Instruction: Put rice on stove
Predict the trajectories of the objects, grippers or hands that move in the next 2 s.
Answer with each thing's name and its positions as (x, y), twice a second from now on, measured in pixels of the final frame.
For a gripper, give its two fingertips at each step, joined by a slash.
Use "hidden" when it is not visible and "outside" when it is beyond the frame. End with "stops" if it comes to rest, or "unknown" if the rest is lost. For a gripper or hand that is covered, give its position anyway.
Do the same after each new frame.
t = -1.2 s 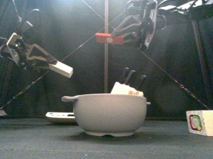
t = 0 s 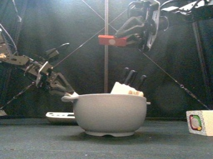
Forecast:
white rectangular box: (77, 100) (75, 104) (74, 108) stops
left gripper: (73, 93)/(68, 97) (72, 98)/(67, 102) (71, 103)/(66, 106) stops

